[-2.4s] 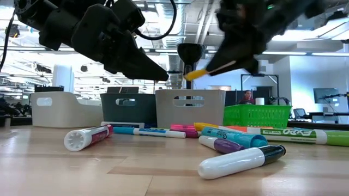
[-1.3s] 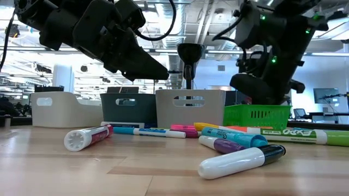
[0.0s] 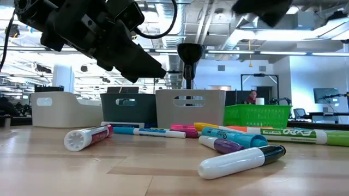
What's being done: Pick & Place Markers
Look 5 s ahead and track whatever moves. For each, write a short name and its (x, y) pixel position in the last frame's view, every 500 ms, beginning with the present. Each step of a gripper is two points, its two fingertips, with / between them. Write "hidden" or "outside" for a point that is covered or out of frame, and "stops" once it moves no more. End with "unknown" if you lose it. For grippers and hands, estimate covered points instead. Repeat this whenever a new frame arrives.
black-capped white marker: (242, 161) (242, 161) (242, 161) (242, 161) (242, 161) (248, 142) (256, 119) (262, 100) hidden hidden hidden
robot's right gripper: outside/(232, 14) (218, 7)/(206, 38) (254, 112)/(227, 114) (235, 123)/(213, 121) (249, 185)/(223, 172) (203, 78)/(198, 81) (236, 45)/(237, 46) (250, 103)/(252, 102) (243, 115)/(250, 113) (217, 74)/(226, 79) (198, 75)/(208, 86)

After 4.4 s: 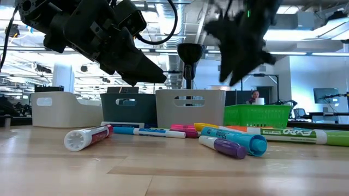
purple-capped marker: (223, 146) (223, 146) (223, 146) (223, 146) (226, 146) (238, 115) (244, 77) (252, 79) (258, 68) hidden hidden
light blue Sharpie highlighter: (235, 140) (235, 140) (235, 140) (235, 140) (241, 140) (260, 141) stops
robot's left gripper: (164, 80)/(161, 75) (161, 79)/(157, 73) (162, 78)/(157, 72) (162, 78)/(157, 73) (162, 78)/(157, 73) (162, 78)/(157, 73) (162, 78)/(157, 73) (159, 77)/(154, 71) stops
robot's right gripper: (221, 83)/(229, 86) (197, 55)/(206, 68) (196, 117)/(207, 121) (201, 115)/(212, 117) (207, 148)/(218, 148) (210, 141)/(212, 141) (240, 62)/(243, 62) (256, 84)/(257, 83) (247, 92)/(248, 92) (247, 115)/(251, 114) (233, 90)/(242, 91)

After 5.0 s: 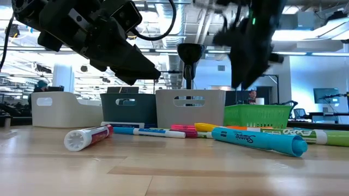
teal Expo marker: (312, 132) (312, 132) (312, 132) (312, 132) (312, 132) (271, 68) (223, 41) (173, 46) (141, 80) (174, 43) (175, 2)
robot's left gripper: (158, 76)/(152, 69) (158, 76)/(152, 69) (159, 76)/(153, 69) (159, 76)/(153, 69) (159, 76)/(153, 69) (159, 75)/(153, 69) (137, 31)/(133, 24) (129, 35)/(125, 29) (117, 45)/(110, 39) (116, 56)/(111, 53) outside
robot's right gripper: (233, 90)/(242, 91) (272, 45)/(275, 48) (299, 95)/(298, 101) (311, 120)/(310, 122) (306, 147)/(307, 145) (254, 74)/(257, 77) (201, 39)/(204, 43) (160, 40)/(163, 44) (133, 74)/(137, 76) (152, 51)/(156, 52) outside

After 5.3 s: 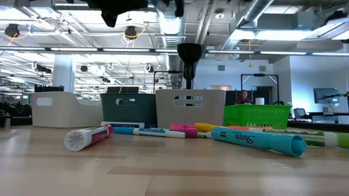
teal Expo marker: (162, 4) (158, 53) (144, 87) hidden hidden hidden hidden hidden hidden hidden hidden
thin white marker with dark blue cap: (129, 125) (129, 125) (129, 125) (129, 125) (129, 125) (129, 125) (127, 126) (129, 114) (132, 99) (136, 84) hidden
robot's left gripper: (147, 3)/outside (131, 2)/outside (130, 10)/(132, 7) (122, 35)/(120, 32) (105, 95)/(102, 95) (116, 117)/(114, 119) (116, 125)/(115, 127) (111, 133)/(110, 133) (113, 97)/(113, 96) (130, 74)/(131, 73) (131, 104)/(133, 103)
robot's right gripper: outside (148, 49)/(151, 51) (136, 82)/(139, 84) (136, 76)/(144, 79) (179, 11)/(184, 16) (223, 36)/(225, 39) (221, 41)/(223, 45) (219, 36)/(221, 39) (219, 36)/(221, 40) (218, 35)/(220, 39) (218, 33)/(219, 37)

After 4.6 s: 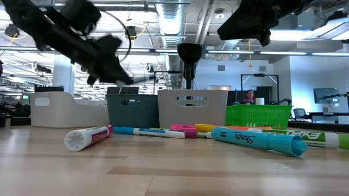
green Expo marker: (305, 138) (305, 138) (305, 138) (305, 138) (305, 138) (305, 138) (305, 138) (304, 137) (233, 79) (200, 65) (176, 44)
robot's left gripper: (130, 84)/(132, 82) (132, 106)/(134, 105) (131, 110)/(134, 109) (137, 102)/(141, 101) (142, 91)/(144, 88) (144, 54)/(144, 48) (139, 43)/(136, 35) (139, 43)/(136, 36) (139, 43)/(136, 36) (139, 43)/(136, 36) (142, 37)/(139, 30)
robot's right gripper: (218, 33)/(219, 37) (218, 33)/(219, 37) (218, 33)/(219, 37) (223, 26)/(224, 34) (227, 39)/(226, 55) (278, 93)/(274, 100) (307, 144)/(300, 142) (305, 146)/(303, 145) (227, 83)/(229, 87) (184, 68)/(187, 70) (167, 36)/(169, 40)

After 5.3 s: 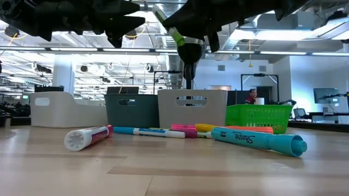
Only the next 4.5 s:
green Expo marker: (168, 25) (152, 22) (142, 26) (142, 42) (137, 73) hidden hidden hidden hidden hidden
robot's left gripper: (145, 21)/(140, 10) (145, 23)/(140, 10) (144, 19)/(142, 14) (144, 23)/(143, 19) (140, 67)/(141, 66) (134, 101)/(136, 100) (140, 99)/(144, 96) (152, 80)/(153, 74) (125, 64)/(111, 58) (117, 106)/(100, 105)
robot's right gripper: (164, 25)/(166, 29) (142, 21)/(145, 25) (137, 26)/(140, 30) (144, 35)/(151, 41) (178, 5)/(185, 19) outside/(187, 10) outside/(186, 11) stops

